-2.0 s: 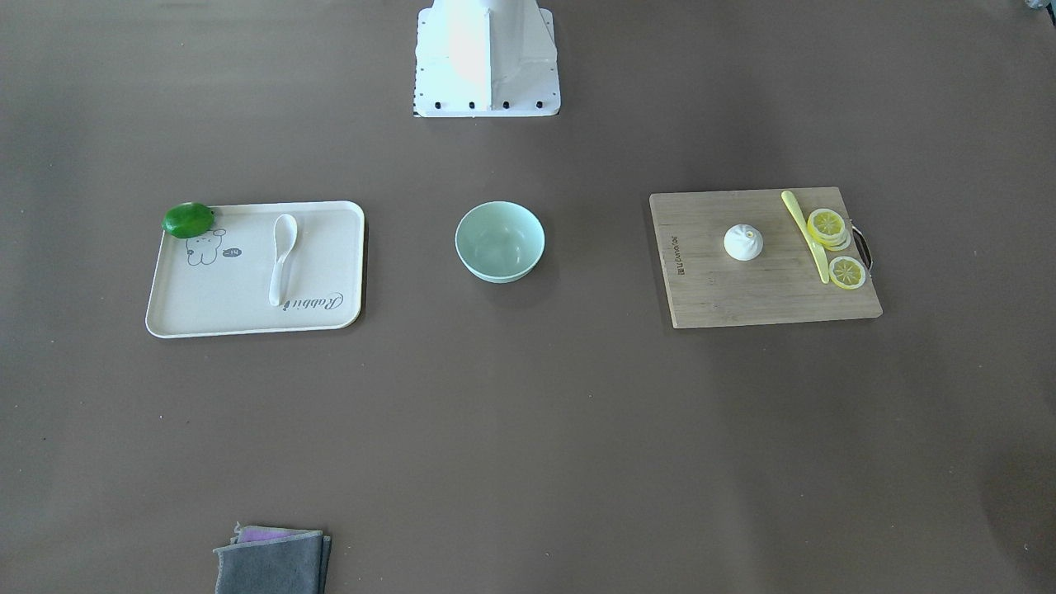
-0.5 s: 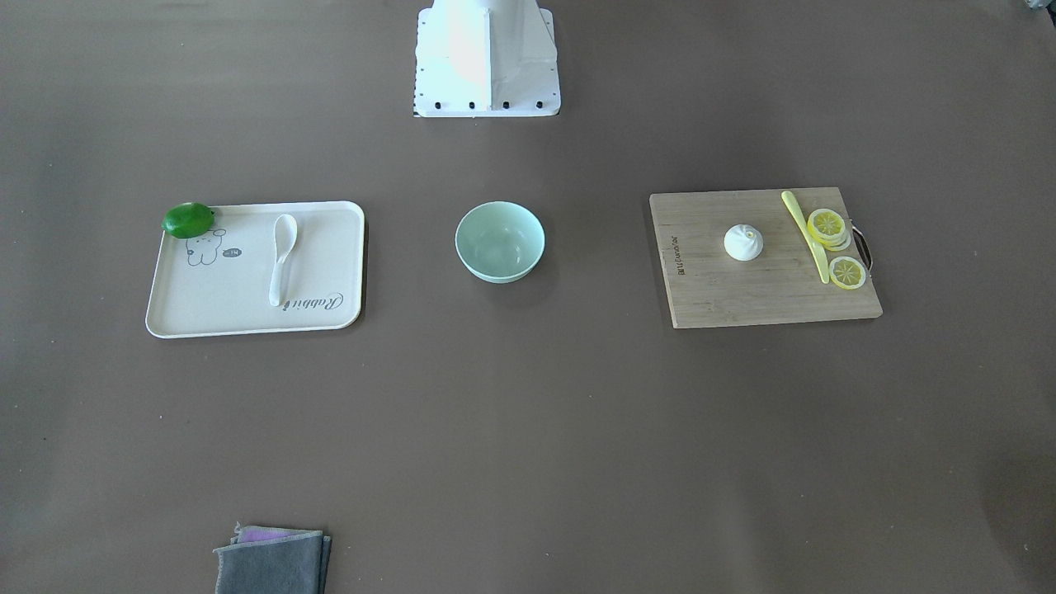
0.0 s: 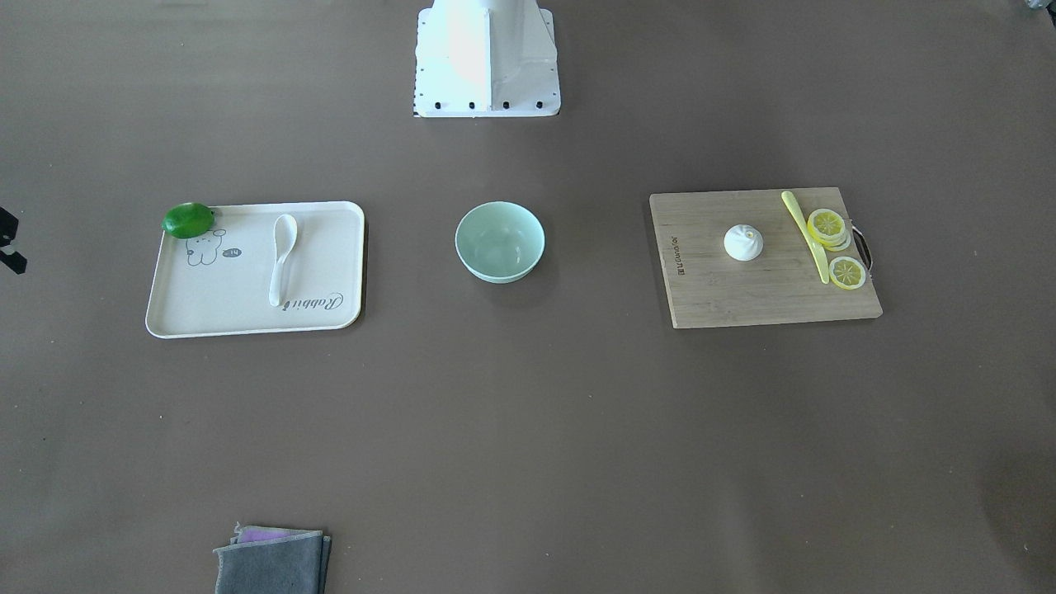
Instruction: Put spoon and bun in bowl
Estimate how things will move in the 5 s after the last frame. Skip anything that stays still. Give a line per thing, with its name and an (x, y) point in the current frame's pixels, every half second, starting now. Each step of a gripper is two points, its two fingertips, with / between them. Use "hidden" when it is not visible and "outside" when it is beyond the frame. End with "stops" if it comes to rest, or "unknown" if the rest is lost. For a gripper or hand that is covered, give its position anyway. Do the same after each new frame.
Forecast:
white ceramic spoon: (282, 256) (282, 256) (282, 256) (282, 256) (286, 256) (303, 259) (354, 258) (418, 253) (478, 248) (489, 236) (490, 240)
robot's left gripper: outside outside outside outside outside outside outside/(1054, 198) stops
robot's right gripper: (25, 270)/outside (189, 270)/(120, 281) (271, 261)/(211, 264) (303, 257)/(255, 258) (298, 265)/(271, 265) (299, 266)/(294, 266) (360, 264)/(355, 264) (436, 256)/(431, 255) (487, 256)/(483, 255) (489, 244)/(485, 242) (495, 244)/(475, 238)

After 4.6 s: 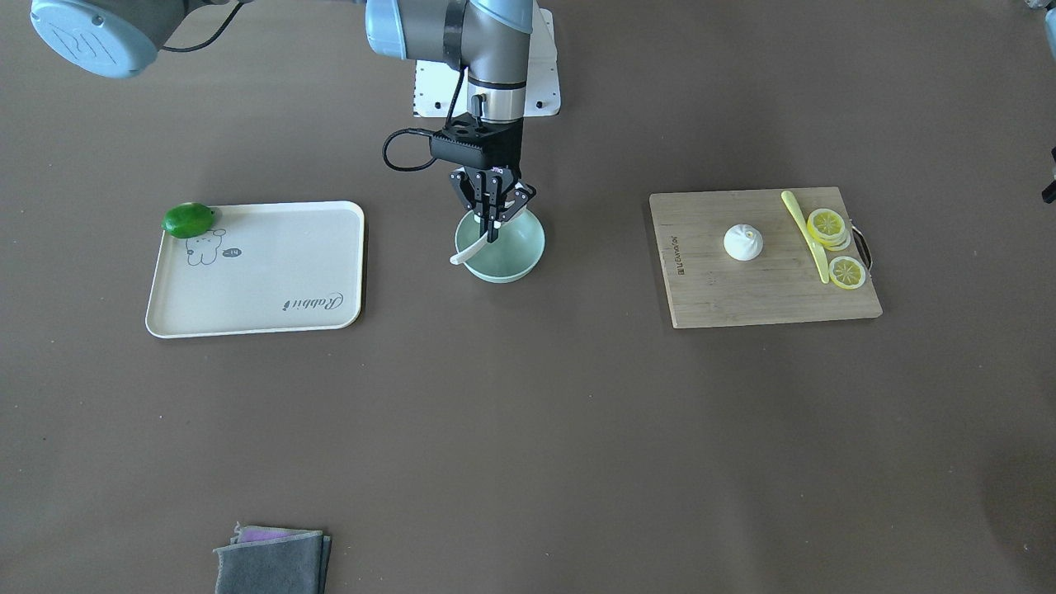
white ceramic spoon: (490, 233) (489, 242) (489, 251) (488, 257) stops
white steamed bun: (742, 243) (742, 243) (742, 243) (742, 243) (741, 242) (736, 242) (731, 241) (651, 233) (548, 223) (523, 235) (512, 252)
robot's left gripper: outside/(1048, 200) outside/(1047, 200) (1050, 235)/(984, 210) (886, 239)/(830, 225) (793, 245)/(740, 237) (768, 253)/(727, 247) (739, 250)/(722, 246) (665, 246)/(653, 243) (552, 230)/(544, 228) (535, 234)/(508, 227) (556, 230)/(500, 214)
robot's right gripper: (490, 242)/(485, 241) (500, 244)/(469, 235) (460, 250)/(399, 237) (288, 272)/(210, 274) (101, 263)/(12, 284) (53, 253)/outside (49, 252)/outside (35, 249)/outside (22, 245)/outside (21, 244)/outside (6, 249)/outside

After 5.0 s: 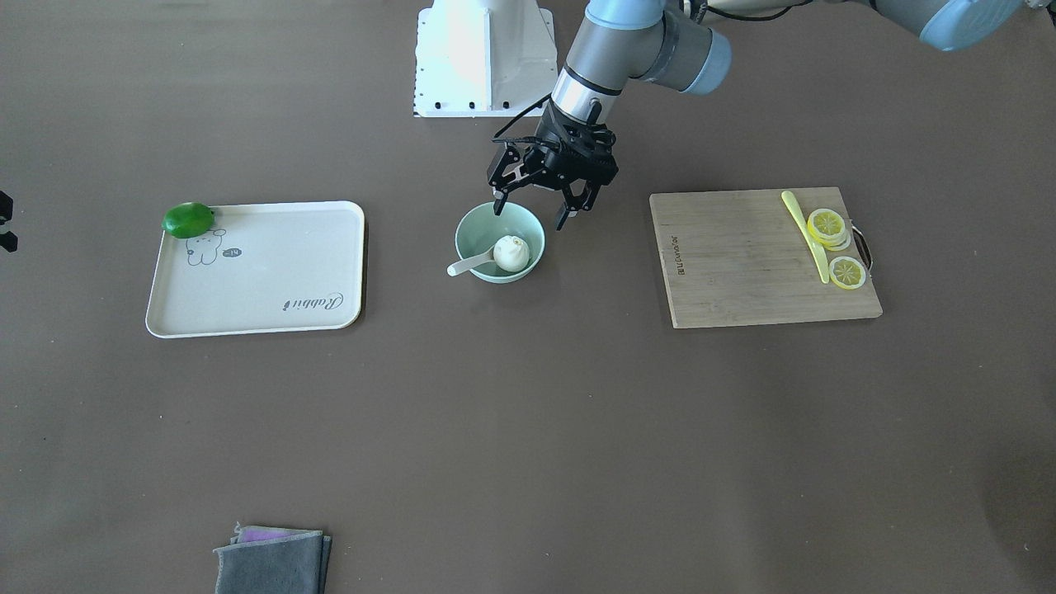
robot's left gripper: (557, 230)/(502, 214) (640, 249)/(583, 237) (799, 271)/(736, 257) (999, 260)/(930, 243) outside/(1023, 227) outside outside outside stops
robot's right gripper: (4, 249)/outside outside outside outside outside stops

